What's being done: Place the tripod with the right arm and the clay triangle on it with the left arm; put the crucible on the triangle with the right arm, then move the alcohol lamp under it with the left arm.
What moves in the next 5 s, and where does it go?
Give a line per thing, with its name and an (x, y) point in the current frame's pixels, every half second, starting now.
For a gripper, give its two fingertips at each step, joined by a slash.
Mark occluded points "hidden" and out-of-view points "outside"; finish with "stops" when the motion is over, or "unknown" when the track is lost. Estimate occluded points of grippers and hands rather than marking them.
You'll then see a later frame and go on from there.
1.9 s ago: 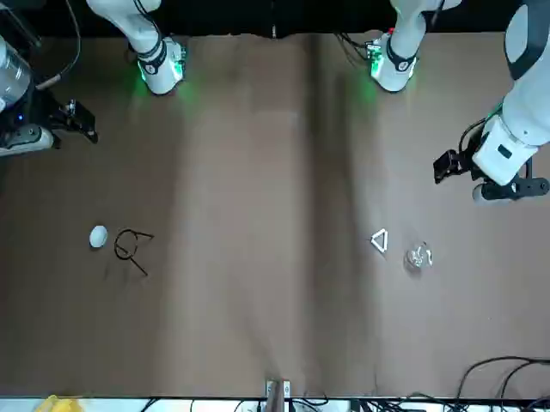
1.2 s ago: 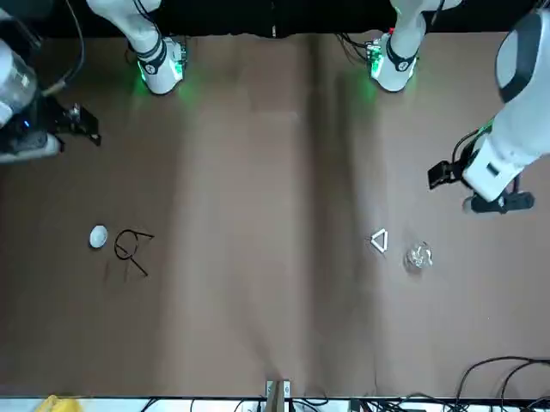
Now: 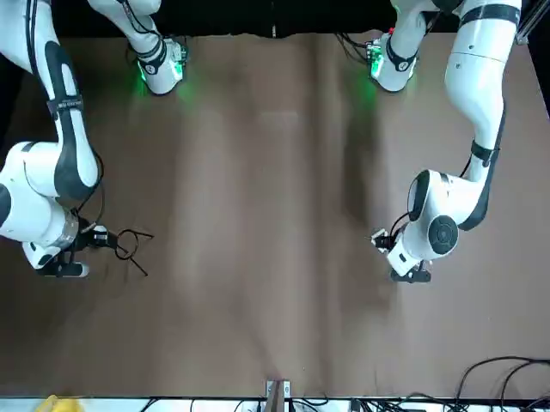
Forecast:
black wire tripod: (132, 249) (132, 249) (131, 249) (130, 249) (138, 247) (179, 242) (236, 221) (269, 222) (290, 222) stops
white clay triangle: (381, 240) (381, 240) (381, 240) (381, 240) (381, 240) (381, 240) (383, 242) (389, 246) (390, 247) (384, 243) (377, 240)
left gripper: (118, 239)/(117, 247) (122, 241)/(121, 248) (125, 241)/(124, 248) (120, 242)/(120, 246) (129, 239)/(129, 243) (174, 233)/(173, 236) (236, 209)/(235, 213) (271, 206)/(269, 210) (292, 204)/(291, 207) stops
right gripper: (375, 239)/(376, 246) (376, 236)/(377, 244) (376, 235)/(378, 242) (376, 233)/(377, 240) (375, 233)/(377, 240) (375, 234)/(376, 240) (377, 236)/(377, 240) (380, 238)/(381, 241) (383, 236)/(384, 240) (380, 232)/(381, 236) (375, 229)/(377, 233)

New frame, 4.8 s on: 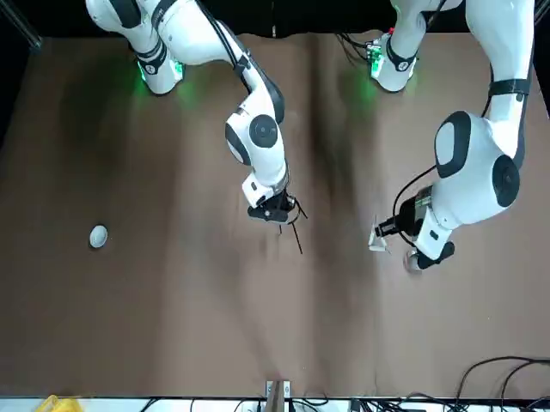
white clay triangle: (377, 240) (376, 239) (366, 236) (343, 233) (321, 230) (293, 225) (292, 221) (293, 214) stops
left gripper: (295, 203)/(293, 206) (297, 202)/(294, 209) (289, 204)/(286, 215) (268, 213)/(263, 225) (246, 222)/(240, 234) (181, 230)/(178, 242) (125, 232)/(124, 243) (101, 230)/(101, 239) (97, 230)/(96, 239) stops
right gripper: (376, 230)/(377, 234) (374, 228)/(376, 232) (364, 225)/(366, 230) (342, 223)/(343, 226) (320, 220)/(321, 223) (292, 215)/(293, 219) (291, 212)/(291, 216) (293, 207)/(294, 210) (297, 202)/(297, 205) (296, 202)/(297, 209) (296, 206)/(298, 215)

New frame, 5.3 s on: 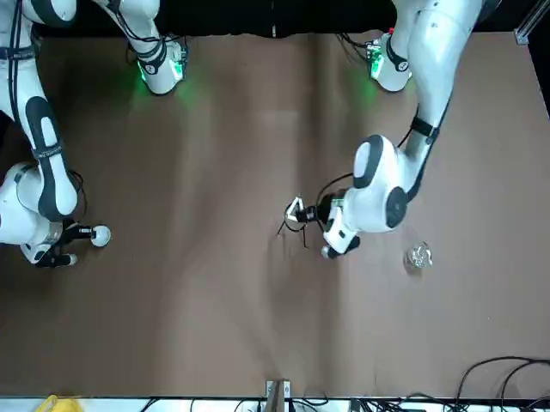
white ceramic crucible: (101, 235) (111, 238) (167, 219) (226, 200) (275, 193) (295, 198) (295, 203) (297, 206) stops
left gripper: (95, 232)/(95, 236) (107, 236)/(107, 240) (162, 213)/(161, 218) (223, 192)/(221, 197) (272, 185)/(270, 190) (292, 191)/(289, 196) (293, 196)/(291, 201) (295, 199)/(292, 204) (293, 202)/(291, 207) (294, 203)/(291, 210) (296, 206)/(292, 215)
right gripper: (296, 213)/(298, 221) (349, 226)/(351, 234) (404, 226)/(419, 237) (442, 226)/(460, 243) (452, 235)/(468, 258) (449, 245)/(464, 275) (443, 246)/(454, 278) (432, 242)/(441, 276) (420, 240)/(427, 275) (411, 242)/(418, 275) (404, 245)/(412, 274)

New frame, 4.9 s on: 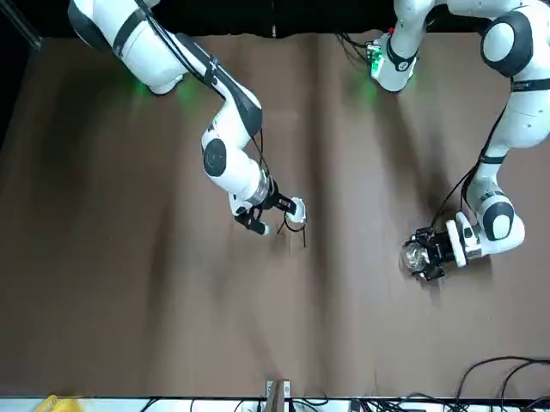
glass alcohol lamp: (414, 257) (404, 257) (372, 253) (352, 244) (331, 234) (316, 228) (308, 225) (303, 223) (299, 223) stops
left gripper: (297, 205)/(293, 214) (280, 214)/(276, 222) (223, 218)/(221, 226) (180, 190)/(178, 199) (136, 163)/(135, 172) (110, 133)/(109, 142) (107, 127)/(106, 135) (104, 127)/(103, 135) (95, 130)/(94, 138) (90, 133)/(88, 141) (82, 137)/(79, 145)
right gripper: (405, 245)/(412, 275) (395, 245)/(401, 272) (365, 239)/(366, 267) (346, 230)/(346, 258) (326, 220)/(325, 248) (312, 214)/(310, 241) (304, 211)/(302, 239) (299, 210)/(297, 238) (294, 210)/(294, 238) stops

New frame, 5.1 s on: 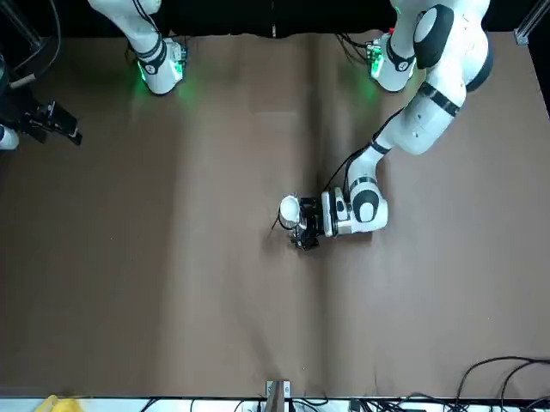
black wire tripod: (287, 220) (289, 222) (290, 224) (290, 226) (290, 227) (290, 227) (290, 227) (291, 229) (292, 230) stops
white clay triangle: (290, 209) (291, 211) (292, 213) (293, 215) (293, 215) (293, 215) (293, 215) (294, 217) (295, 219) stops
white ceramic crucible: (290, 208) (291, 209) (292, 211) (293, 214) (293, 215) (293, 215) (293, 215) (294, 216) (294, 218) stops
glass alcohol lamp: (297, 225) (298, 226) (298, 228) (299, 232) (299, 233) (300, 233) (300, 233) (301, 236) (302, 238) (304, 241) (306, 243)
right gripper: (290, 211)/(291, 240) (292, 213)/(293, 242) (292, 215)/(294, 244) (292, 219)/(296, 247) (292, 219)/(296, 247) (292, 220)/(297, 248) (292, 220)/(297, 248) (293, 222)/(298, 249) (295, 224)/(300, 251) (299, 226)/(305, 254) (305, 228)/(310, 258)

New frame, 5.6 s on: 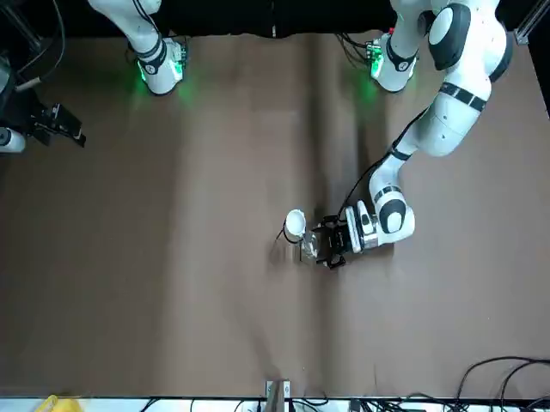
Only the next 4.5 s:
glass alcohol lamp: (308, 245) (309, 247) (309, 247) (307, 248) (302, 246) (296, 241) stops
right gripper: (311, 230)/(316, 262) (316, 232)/(320, 262) (318, 236)/(322, 259) (316, 237)/(319, 254) (312, 234)/(313, 251) (306, 228)/(306, 246) (309, 226)/(310, 251) (333, 235)/(339, 269) (367, 243)/(376, 280) (383, 239)/(397, 276)

